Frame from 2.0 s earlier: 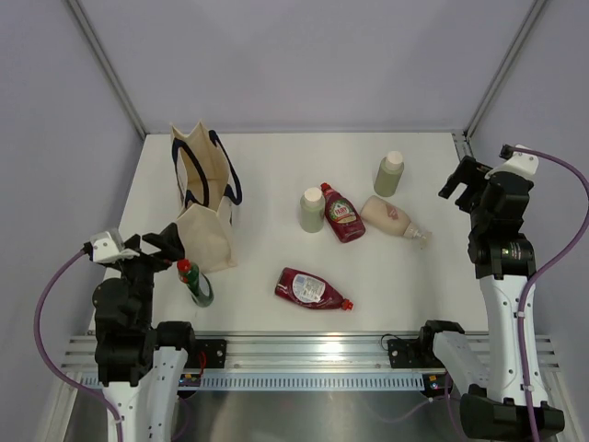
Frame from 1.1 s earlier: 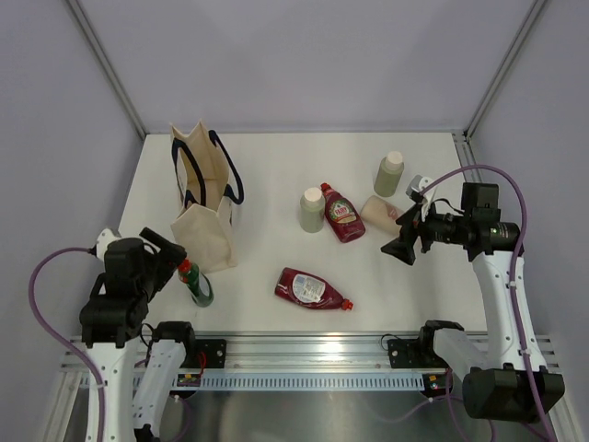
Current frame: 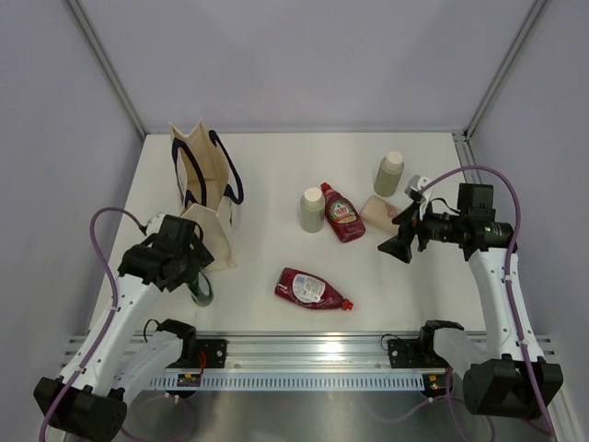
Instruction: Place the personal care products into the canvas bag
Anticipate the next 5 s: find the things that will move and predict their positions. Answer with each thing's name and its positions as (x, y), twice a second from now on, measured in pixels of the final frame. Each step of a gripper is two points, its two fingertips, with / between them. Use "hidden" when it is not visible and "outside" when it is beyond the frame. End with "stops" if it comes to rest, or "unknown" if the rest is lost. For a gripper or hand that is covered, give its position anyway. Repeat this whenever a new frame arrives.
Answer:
green dish soap bottle: (196, 284) (194, 278) (198, 259) (203, 216) (196, 170) (207, 163) (209, 176) (205, 180) stops
canvas bag with navy handles: (205, 198) (205, 198) (206, 198) (210, 199) (217, 200) stops
robot's left gripper: (183, 278)/(206, 261) (182, 272)/(197, 262) (181, 254)/(195, 244) (194, 205)/(208, 195) (181, 161)/(194, 150) (194, 154)/(208, 146) (187, 157)/(215, 144) (182, 135)/(213, 123) (171, 158)/(204, 156) (179, 169)/(211, 166) (220, 175)/(247, 181)
robot's right gripper: (379, 246)/(392, 221) (378, 248)/(392, 223) (379, 248)/(392, 223) (378, 248)/(392, 223) (378, 249)/(392, 224) (377, 243)/(391, 218) (353, 234)/(370, 219) (319, 211)/(338, 196) (300, 215)/(316, 197) (299, 209)/(313, 195) (298, 211)/(314, 205)

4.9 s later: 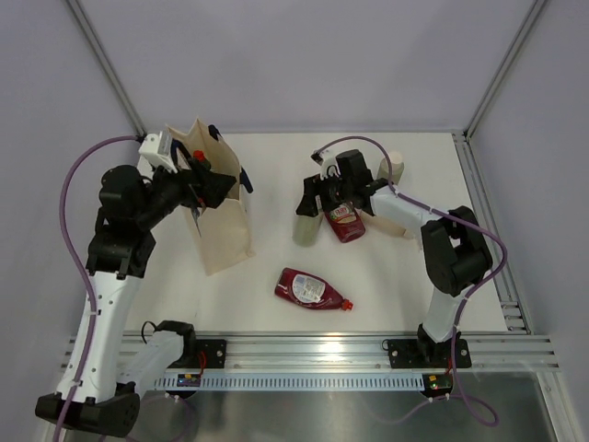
pale green white-capped bottle: (309, 221) (321, 209) (326, 200) (320, 201) (313, 207) (294, 184) (225, 138) (217, 159) (217, 180) (217, 187) (217, 191)
robot's left gripper: (207, 174)/(235, 177) (277, 187)/(304, 201) (301, 196)/(328, 212) (314, 197)/(332, 209) (311, 203)/(328, 215) (300, 202)/(317, 211) (217, 142)/(239, 139) (206, 163)/(228, 157) (211, 186)/(231, 182) (203, 180)/(232, 173) (199, 156)/(230, 151)
robot's right gripper: (298, 211)/(314, 204) (308, 198)/(323, 201) (316, 184)/(328, 190) (316, 180)/(328, 188) (319, 184)/(331, 187) (348, 162)/(360, 161) (359, 171)/(372, 170) (367, 177)/(382, 175) (372, 181)/(392, 176) (388, 168)/(415, 167) (386, 167)/(412, 168)

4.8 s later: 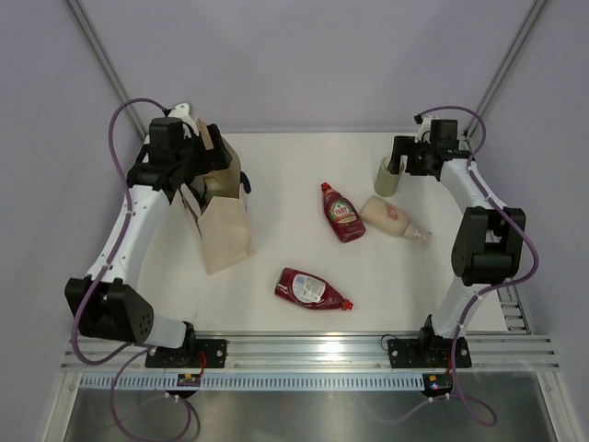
pale green white-capped bottle: (388, 175) (388, 175) (384, 173) (377, 176) (368, 173) (360, 172) (339, 187) (333, 190) (321, 209) (282, 180) (232, 138)
robot's left gripper: (199, 163)/(229, 157) (208, 153)/(236, 155) (246, 161)/(270, 167) (270, 161)/(293, 173) (309, 162)/(332, 177) (320, 168)/(341, 188) (333, 177)/(350, 200) (331, 181)/(344, 199) (317, 204)/(329, 222) (305, 202)/(319, 217) (231, 143)/(253, 144)
robot's right gripper: (388, 169)/(415, 169) (379, 167)/(404, 166) (372, 173)/(395, 169) (370, 171)/(390, 168) (363, 166)/(381, 169) (357, 163)/(371, 171) (334, 175)/(347, 180) (332, 177)/(343, 182) (328, 178)/(338, 180) (336, 174)/(347, 170) (347, 178)/(361, 173)

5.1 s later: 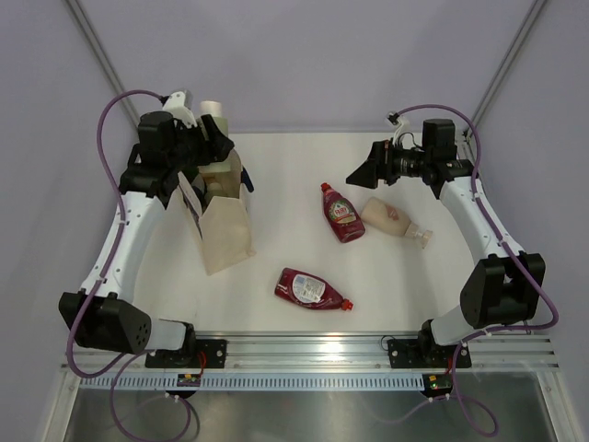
pale green white-capped bottle: (214, 138) (209, 166) (207, 185) (208, 190) hidden (214, 197) (214, 197) hidden hidden (214, 197) (214, 197)
beige pump bottle: (392, 219) (392, 219) (392, 219) (392, 219) (392, 219) (395, 221) (400, 222) (400, 223) (393, 219) (383, 206) (370, 193)
robot's left gripper: (211, 146)/(232, 143) (206, 178)/(226, 174) (206, 205)/(228, 202) (200, 196)/(229, 192) (190, 169)/(221, 166) (196, 161)/(224, 160) (224, 153)/(247, 152) (267, 160)/(288, 162) (304, 180)/(325, 179) (339, 204)/(363, 202) (343, 202)/(369, 200)
robot's right gripper: (347, 180)/(362, 174) (350, 186)/(367, 180) (352, 196)/(372, 188) (353, 214)/(375, 199) (375, 225)/(391, 203) (382, 230)/(397, 209) (387, 231)/(403, 212) (386, 231)/(403, 215) (377, 221)/(397, 216) (368, 197)/(387, 208) (357, 182)/(373, 198)

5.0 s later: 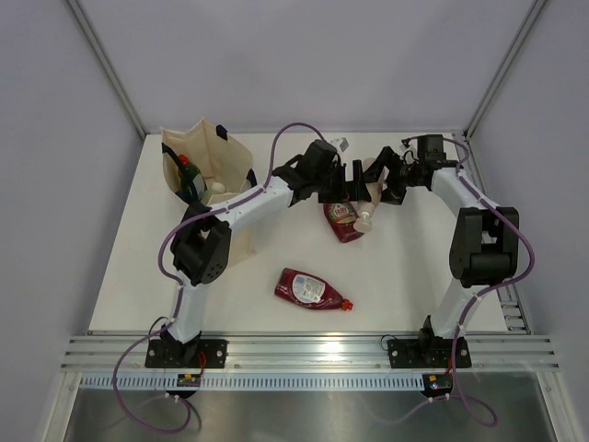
beige pump bottle: (369, 192) (353, 188) (346, 186) (340, 181) (337, 177) (337, 181) (337, 191) (325, 175) (210, 131) (206, 165) (210, 175)
robot's left gripper: (344, 201)/(370, 199) (346, 205)/(363, 205) (335, 203)/(352, 208) (332, 200)/(346, 206) (330, 195)/(344, 201) (329, 196)/(342, 201) (326, 209)/(339, 213) (315, 191)/(327, 191) (206, 149)/(222, 142) (204, 186)/(221, 177) (195, 191)/(222, 180)
robot's right gripper: (356, 181)/(372, 198) (340, 180)/(355, 197) (333, 181)/(345, 199) (332, 177)/(342, 193) (335, 169)/(343, 184) (343, 161)/(350, 177) (357, 148)/(363, 161) (367, 143)/(372, 155) (368, 153)/(375, 164) (353, 172)/(371, 162) (334, 195)/(356, 186)

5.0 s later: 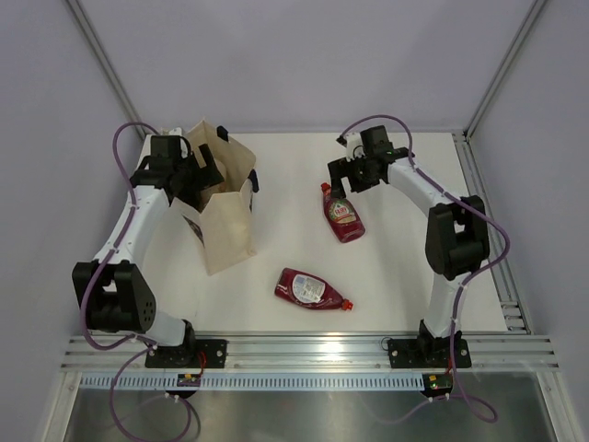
red Fairy soap bottle: (342, 215) (342, 215) (344, 219) (346, 225) (345, 228) (356, 220) (346, 203) (350, 184) (336, 180) (301, 155) (204, 138)
robot's left gripper: (194, 190)/(222, 178) (181, 145)/(211, 139) (205, 145)/(229, 142) (251, 162)/(274, 160) (269, 172)/(293, 169) (299, 188)/(323, 183) (322, 192)/(345, 187) (342, 176)/(350, 174) (330, 172)/(337, 170) (295, 144)/(300, 142) (193, 133)/(200, 128)
robot's right gripper: (332, 197)/(355, 188) (335, 213)/(360, 202) (332, 226)/(357, 215) (337, 241)/(361, 228) (341, 240)/(350, 235) (349, 229)/(356, 229) (338, 208)/(341, 210) (344, 195)/(344, 195) (340, 195)/(339, 192) (338, 189)/(345, 181) (336, 208)/(349, 192)

